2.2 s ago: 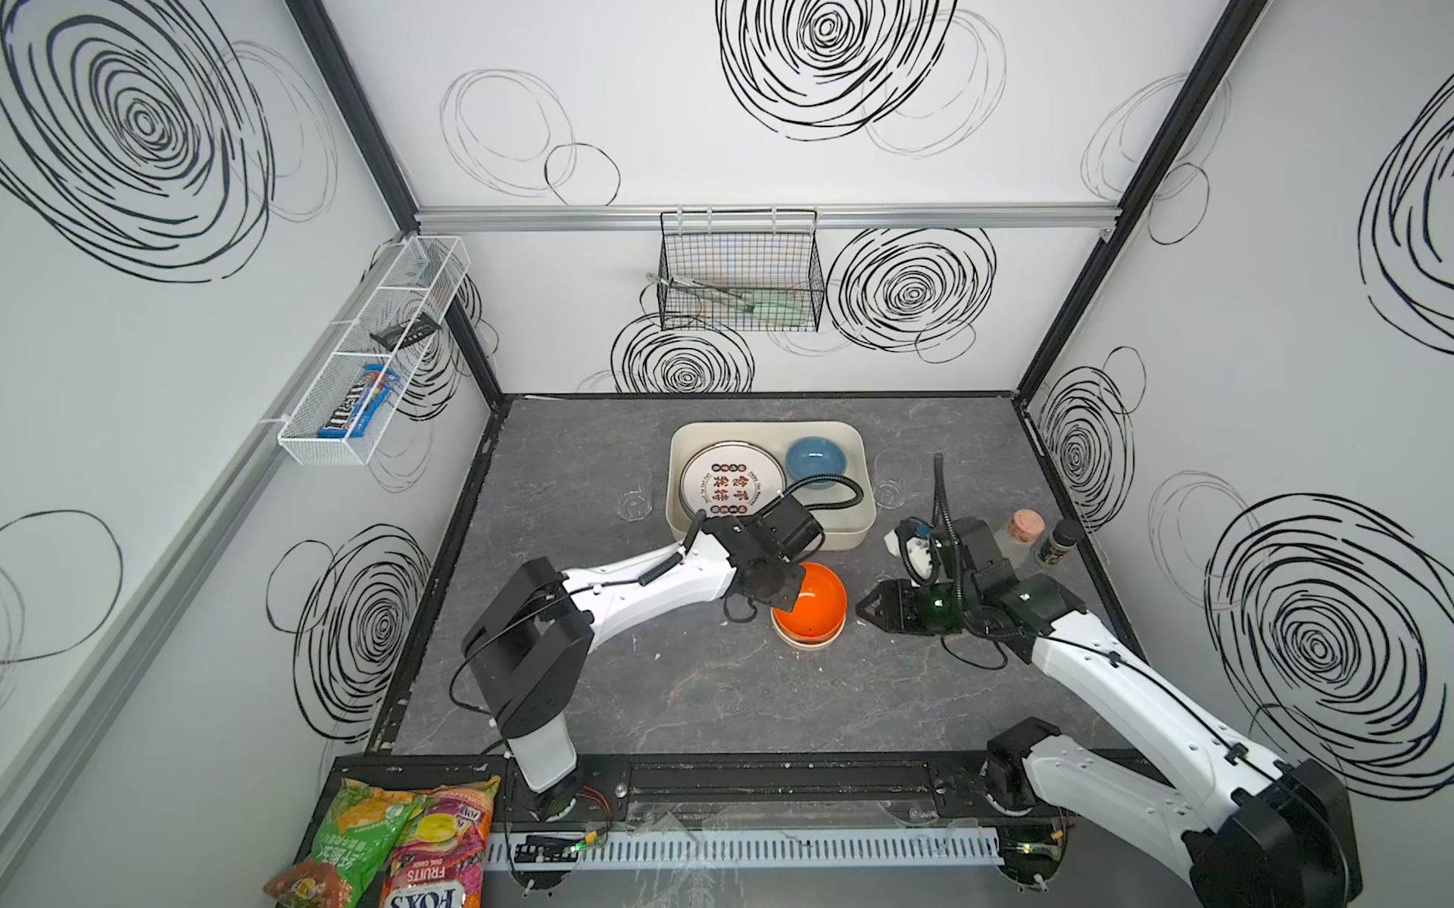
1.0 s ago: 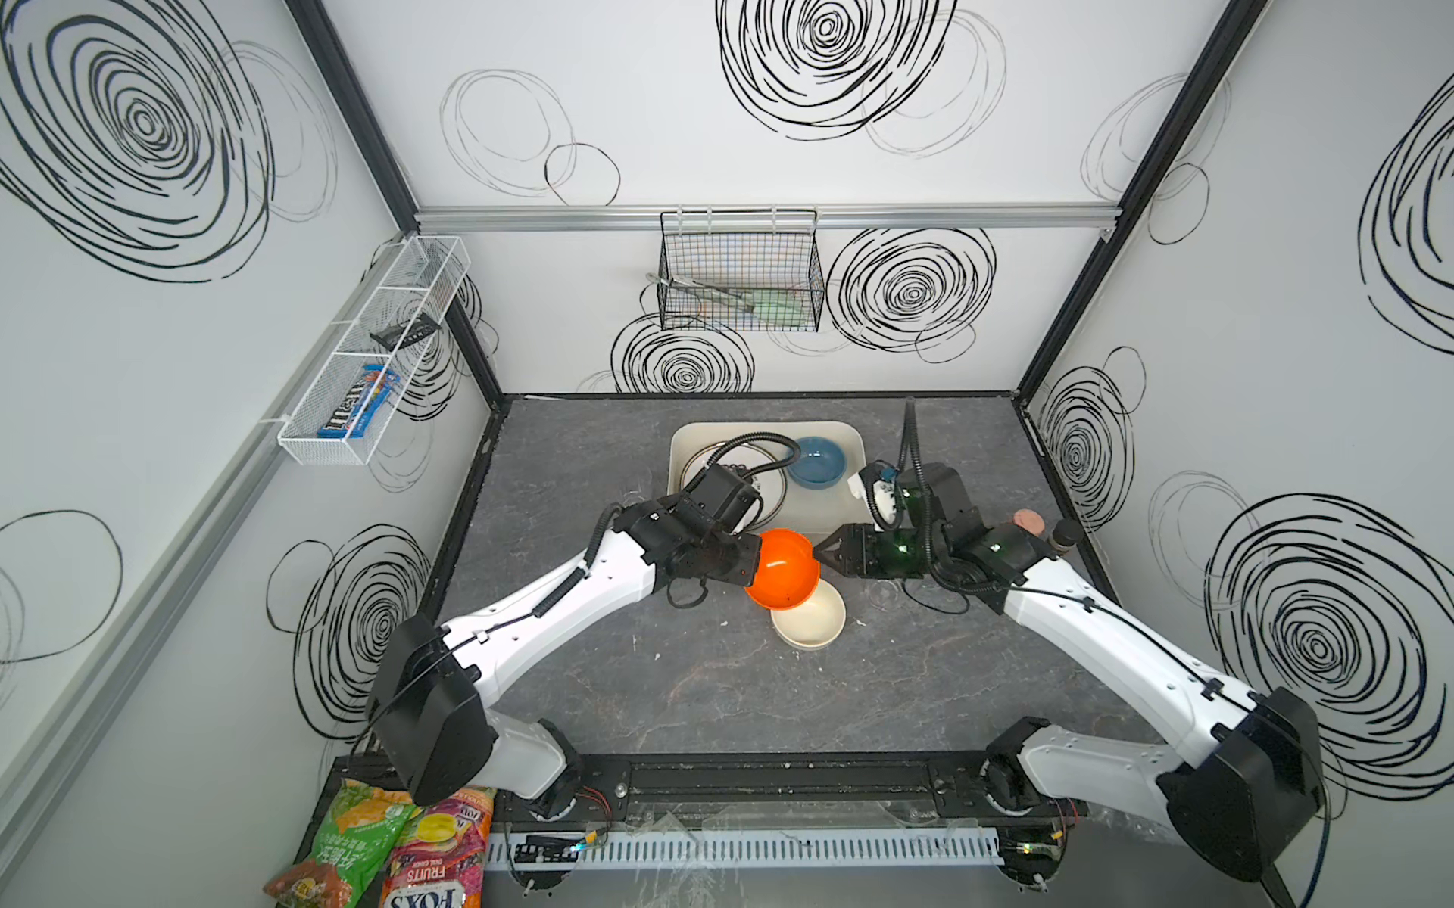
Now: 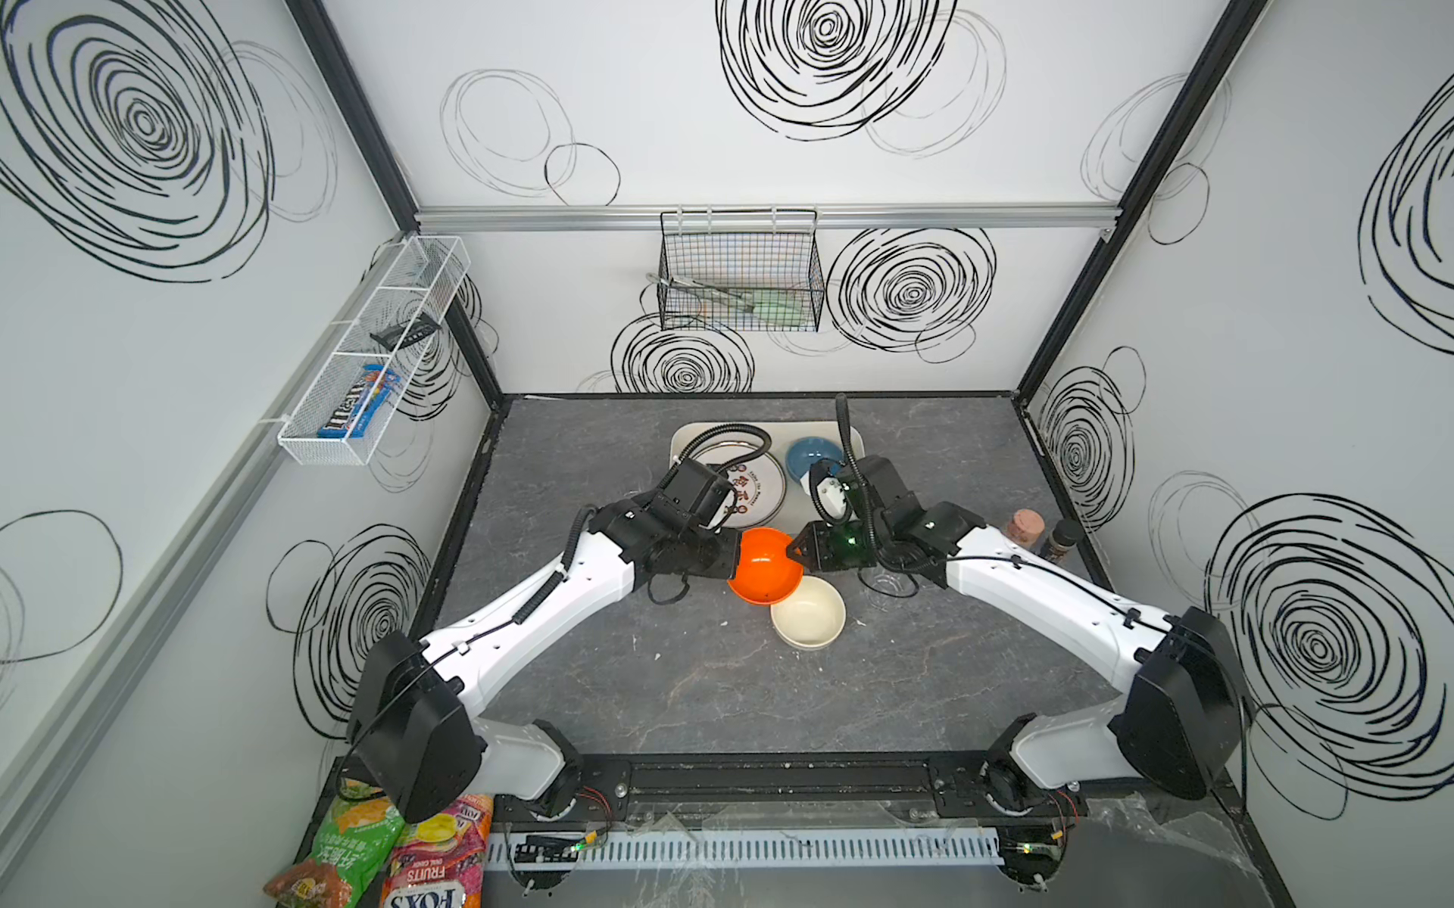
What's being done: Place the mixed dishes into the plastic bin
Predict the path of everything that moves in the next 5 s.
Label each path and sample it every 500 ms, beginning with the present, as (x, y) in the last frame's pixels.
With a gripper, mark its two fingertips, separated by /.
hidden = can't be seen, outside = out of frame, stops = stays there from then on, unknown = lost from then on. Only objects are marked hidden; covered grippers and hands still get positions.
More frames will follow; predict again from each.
orange bowl: (766, 565) (768, 552) (784, 510) (799, 473) (809, 457) stops
robot's left gripper: (732, 552)/(734, 553) (727, 537)/(740, 538) (694, 535)/(721, 534) (664, 558)/(695, 553) (653, 572)/(685, 564) (651, 577)/(683, 568) stops
robot's right gripper: (788, 552)/(794, 552) (794, 541)/(798, 541) (803, 518)/(806, 517) (829, 468)/(832, 468) (842, 445)/(844, 445) (842, 449)/(844, 450) (842, 454)/(844, 454) (841, 456)/(844, 457) (839, 458)/(847, 459) (841, 449)/(852, 451) (824, 463)/(838, 465)

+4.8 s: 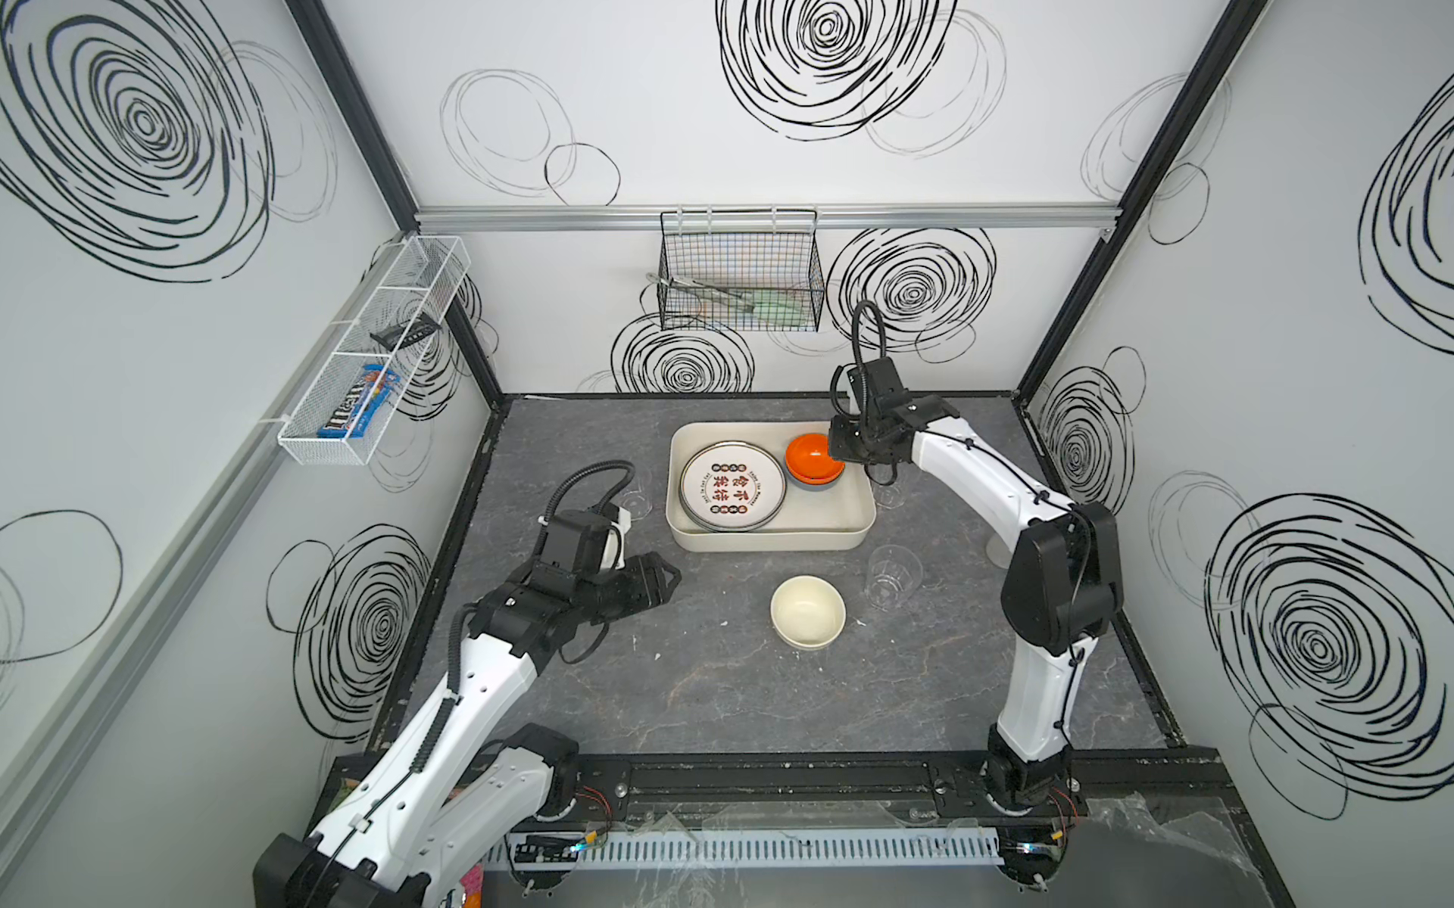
cream bowl: (807, 613) (807, 613) (807, 613) (807, 613) (807, 613) (807, 614) (802, 623) (791, 613) (773, 602) (761, 593) (756, 586)
robot's left gripper: (651, 585)/(681, 574) (653, 584)/(682, 574) (689, 595)/(716, 589) (729, 614)/(758, 611) (761, 612)/(791, 611) (776, 618)/(793, 618) (780, 620)/(784, 620) (766, 607)/(769, 607) (742, 598)/(745, 598) (734, 587)/(738, 587) (727, 582)/(731, 582)
robot's right gripper: (832, 446)/(845, 448) (819, 494)/(835, 495) (824, 559)/(839, 560) (848, 602)/(863, 603) (857, 616)/(873, 618) (859, 616)/(875, 619) (859, 616)/(875, 618) (860, 608)/(879, 611) (826, 584)/(850, 585) (783, 574)/(810, 574) (769, 570)/(786, 569)

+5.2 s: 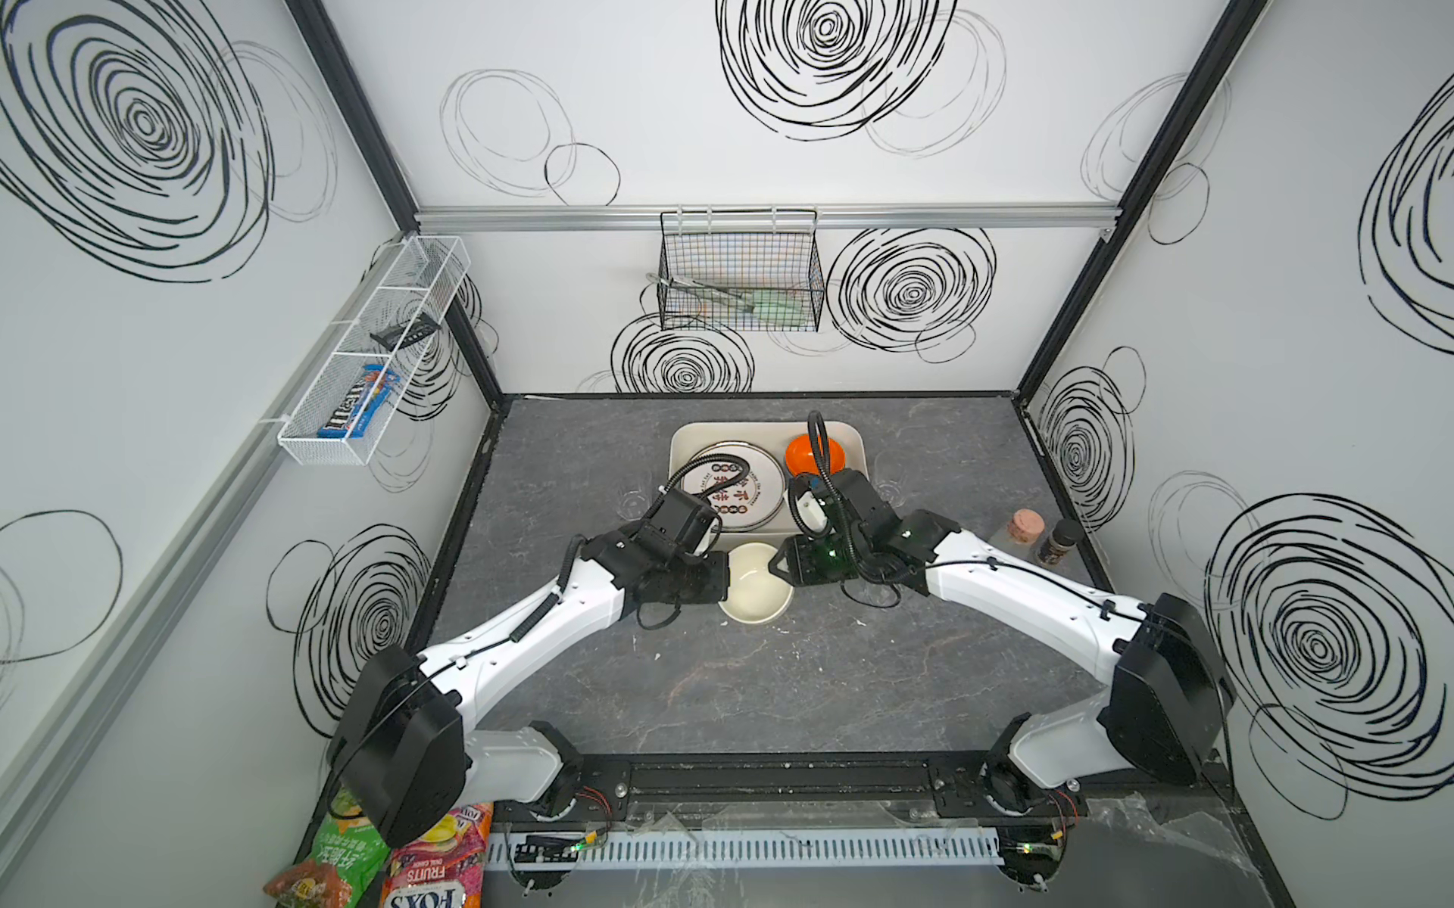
cream bowl: (754, 583) (766, 570) (786, 516) (806, 468) (812, 448) stops
robot's left gripper: (727, 580)/(731, 580) (729, 559)/(743, 558) (699, 550)/(724, 546) (673, 561)/(699, 554) (661, 571)/(687, 562) (657, 577)/(684, 568) (657, 579)/(684, 570) (656, 580)/(683, 571) (656, 580)/(683, 571) (647, 576)/(675, 564) (640, 566)/(668, 554)
robot's right gripper: (770, 568)/(784, 567) (787, 565)/(793, 565) (808, 514)/(813, 514) (834, 466)/(838, 466) (837, 447)/(842, 447) (840, 443)/(845, 444) (839, 449)/(843, 449) (838, 449)/(843, 450) (833, 445)/(848, 448) (841, 432)/(861, 435) (837, 457)/(859, 460)

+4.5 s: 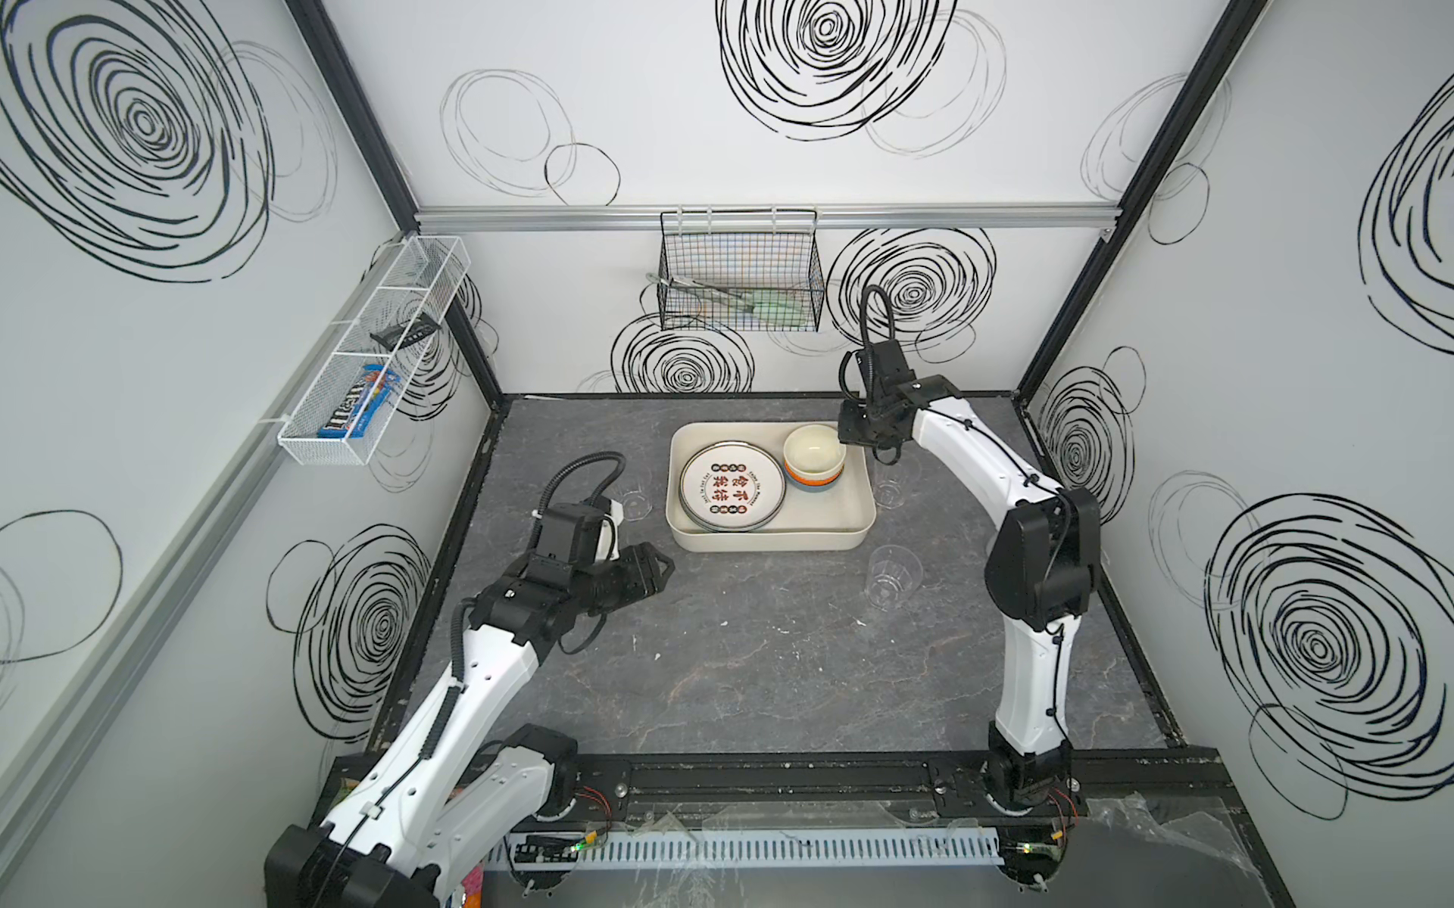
clear cup: (632, 502) (632, 502) (632, 502) (632, 502) (632, 502) (632, 502) (632, 502) (630, 496) (622, 478) (649, 494) (698, 525)
robot's left gripper: (646, 575)/(674, 563) (639, 566)/(667, 554) (632, 554)/(661, 539) (611, 536)/(639, 517) (590, 511)/(616, 489) (589, 494)/(612, 472) (604, 490)/(615, 480) (607, 493)/(609, 492) (596, 485)/(598, 483) (614, 500)/(616, 499) (677, 530)/(679, 529)
robot's right gripper: (841, 432)/(861, 435) (837, 459)/(858, 462) (823, 485)/(850, 488) (790, 519)/(817, 516) (768, 549)/(792, 539) (779, 564)/(803, 554) (789, 568)/(814, 559) (791, 568)/(816, 559) (792, 557)/(818, 549) (782, 515)/(809, 509) (745, 515)/(774, 507)

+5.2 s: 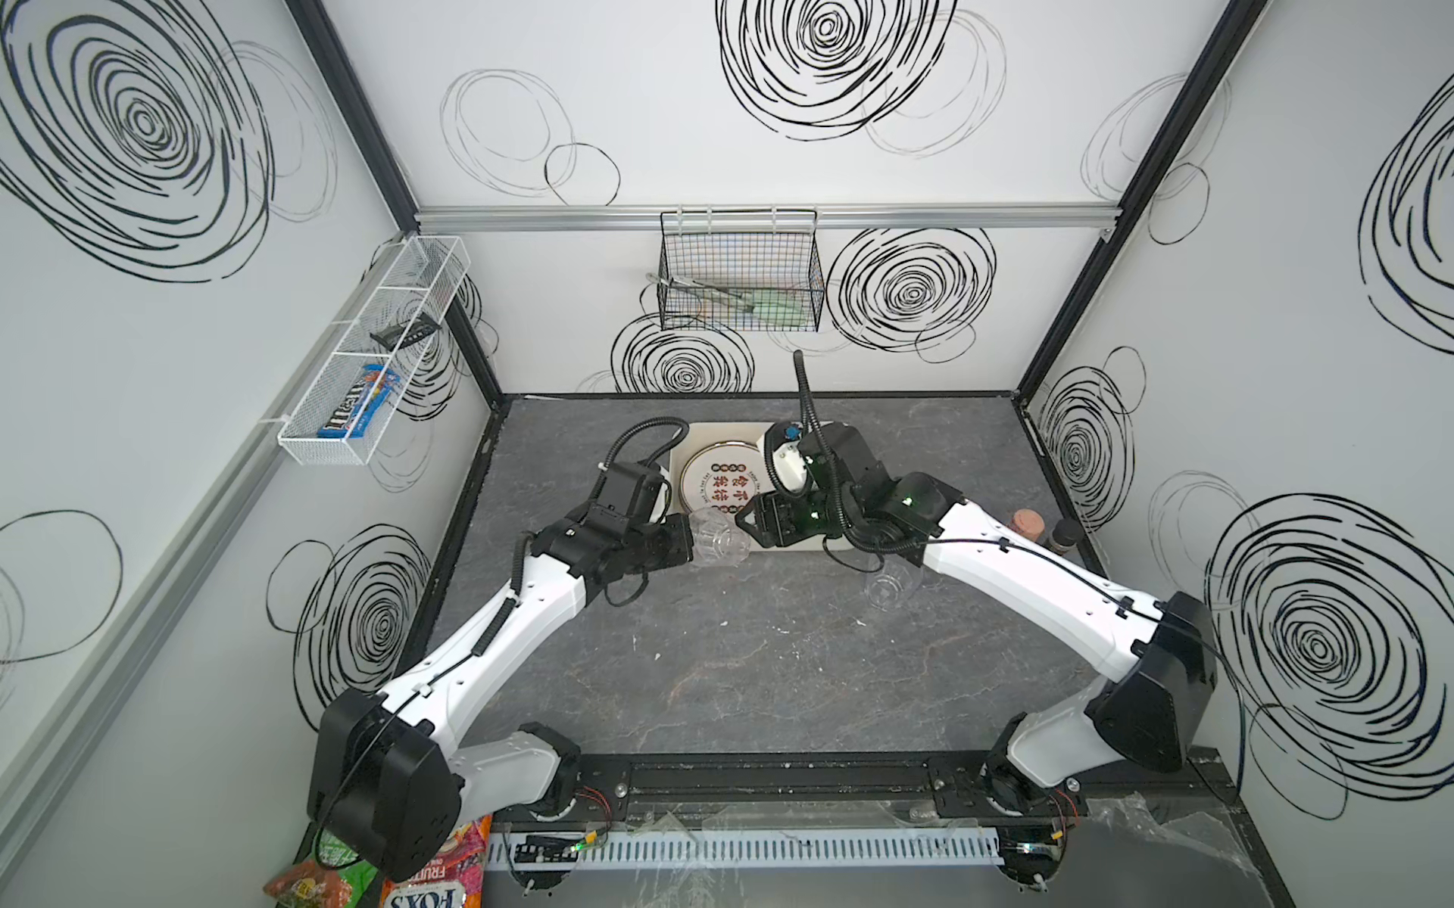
clear cup: (718, 538) (726, 538) (729, 536) (742, 527) (766, 514) (806, 493) (832, 488) (838, 502) stops
robot's left gripper: (691, 538)/(694, 537) (705, 536)/(708, 536) (707, 531)/(713, 530) (712, 522)/(726, 519) (702, 523)/(729, 516) (686, 543)/(714, 534) (674, 558)/(702, 547) stops
robot's right gripper: (736, 522)/(766, 512) (731, 527)/(760, 517) (739, 524)/(756, 518) (758, 516)/(763, 514) (789, 502)/(792, 501) (835, 483)/(838, 483) (860, 483)/(863, 483) (860, 496)/(864, 496) (856, 503)/(862, 503) (849, 502)/(865, 502) (852, 479)/(876, 481)

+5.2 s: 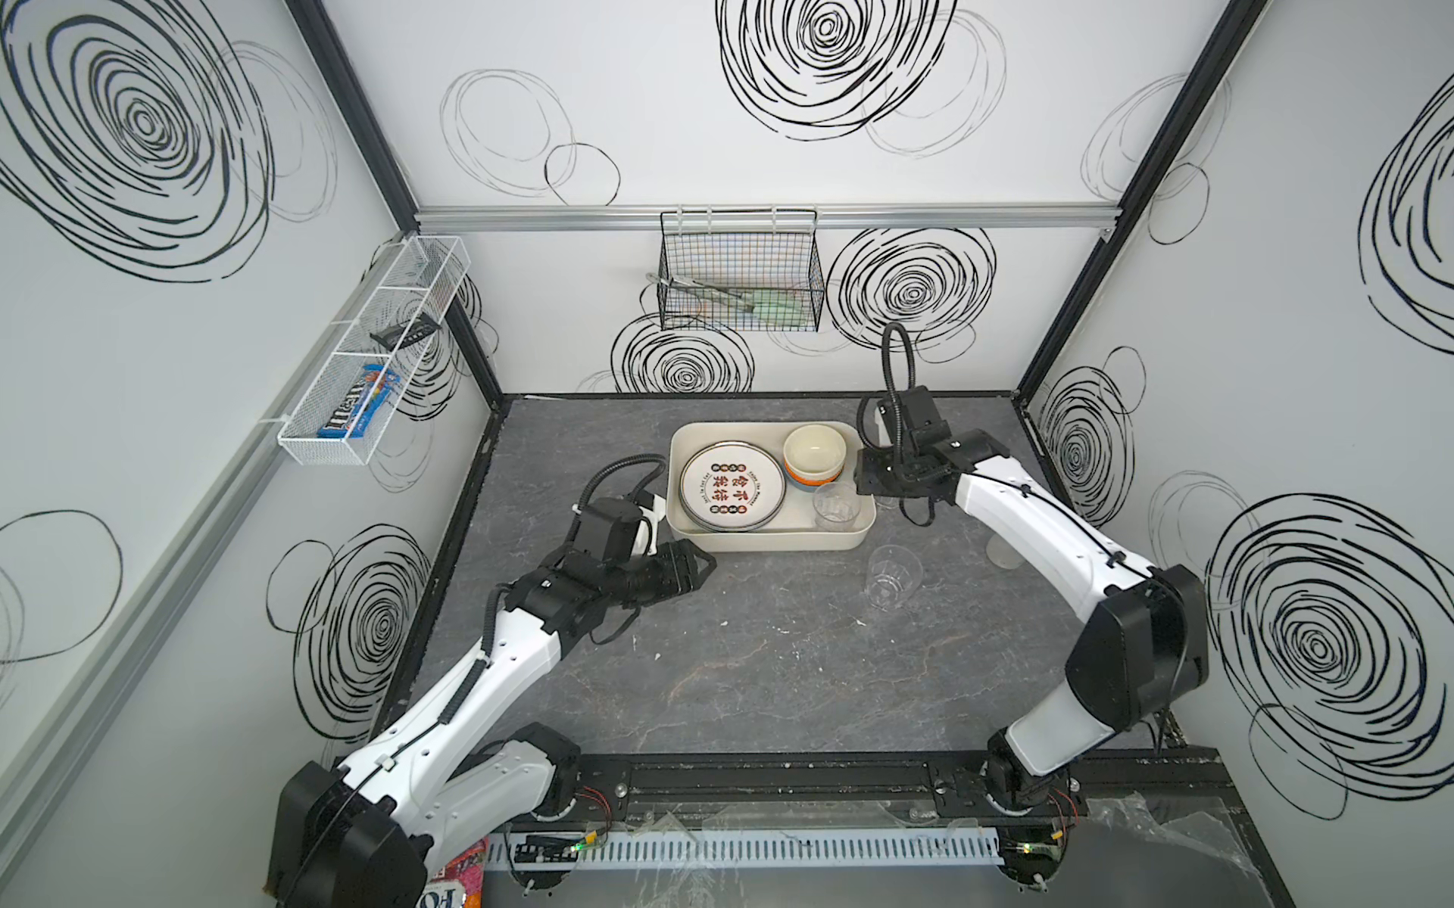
clear cup: (888, 579) (888, 579) (888, 579) (889, 579) (892, 579) (889, 559) (881, 512) (864, 495) (846, 487) (837, 487) (834, 493)
robot's left gripper: (689, 571)/(717, 562) (738, 577)/(768, 576) (761, 586)/(792, 590) (760, 586)/(792, 591) (759, 585)/(791, 590) (740, 578)/(772, 579) (704, 570)/(734, 564) (685, 571)/(714, 563) stops
robot's right gripper: (856, 476)/(885, 479) (894, 511)/(923, 518) (908, 548)/(935, 559) (908, 576)/(926, 584) (920, 582)/(924, 583) (919, 565)/(923, 566) (906, 515)/(910, 516) (883, 482)/(887, 483) (864, 480)/(868, 480) (859, 488)/(863, 488) (855, 493)/(862, 493)

